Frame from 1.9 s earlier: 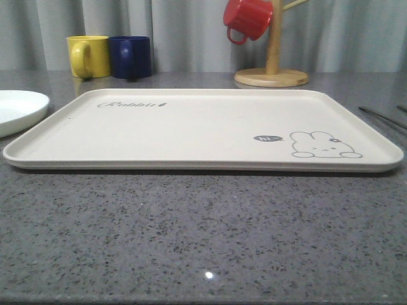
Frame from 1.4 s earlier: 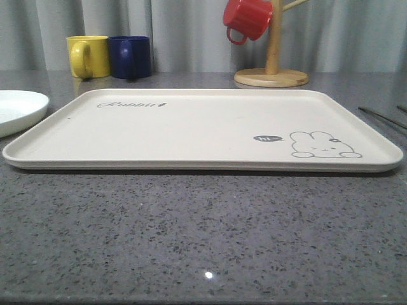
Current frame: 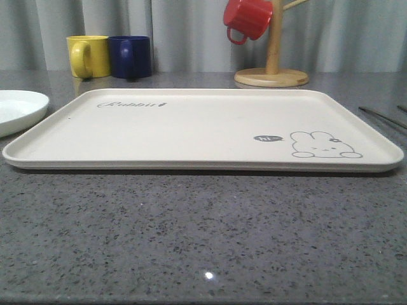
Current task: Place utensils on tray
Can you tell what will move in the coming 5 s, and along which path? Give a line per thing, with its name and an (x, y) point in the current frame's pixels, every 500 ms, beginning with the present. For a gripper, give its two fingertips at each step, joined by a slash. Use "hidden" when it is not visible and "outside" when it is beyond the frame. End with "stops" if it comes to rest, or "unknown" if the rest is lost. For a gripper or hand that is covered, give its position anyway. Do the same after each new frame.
white plate: (18, 112) (18, 112) (18, 112) (18, 112) (20, 110) (48, 62) (88, 25) (107, 56) (126, 86) (145, 117) (145, 117)
left gripper: outside outside outside outside outside outside (30, 22)/(10, 29) (53, 51)/(32, 57) (76, 80)/(54, 85) (99, 109)/(76, 112) outside

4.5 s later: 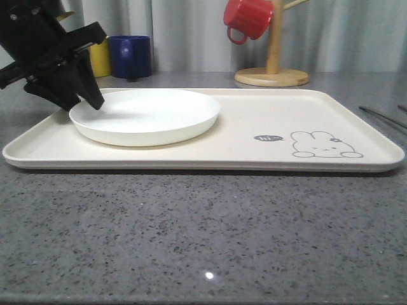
right gripper: outside outside outside outside outside outside outside outside outside (398, 78)/(406, 79) (384, 112)/(406, 113)

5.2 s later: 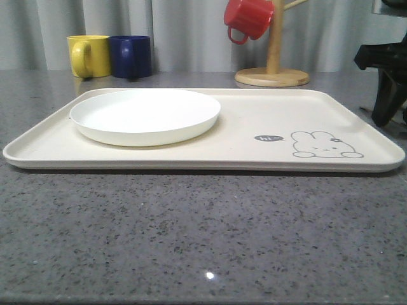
metal fork: (387, 118) (384, 117) (375, 104) (357, 72) (297, 96) (259, 124) (257, 129) stops
right gripper: (378, 126)/(406, 126) (389, 125)/(400, 126) (374, 107)/(385, 108) (337, 66)/(348, 66) (280, 85)/(289, 86) (248, 113)/(256, 115) (244, 120)/(257, 121) (236, 111)/(271, 113) outside outside outside

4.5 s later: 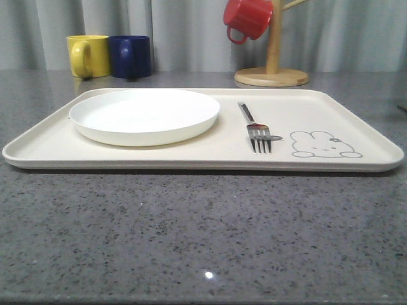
pair of metal chopsticks: (403, 109) (403, 109) (403, 109) (403, 109) (374, 89) (320, 97) (298, 126) (294, 133) stops
right gripper: outside outside outside (406, 124)/(406, 125) (361, 88)/(368, 89) (302, 84)/(313, 85) (284, 113)/(294, 114) (276, 121)/(301, 125) outside outside outside

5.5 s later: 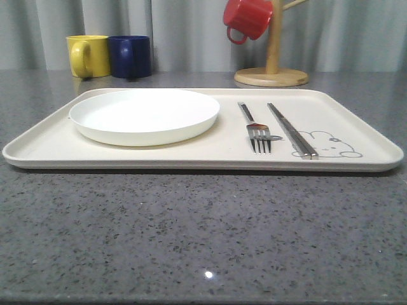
metal spoon: hidden hidden hidden hidden hidden (366, 92) (341, 120) (334, 132) (332, 135) stops
right gripper: outside outside outside outside outside (333, 76)/(345, 78) (314, 106)/(324, 107) (308, 118)/(322, 119) (304, 121)/(327, 123) outside outside

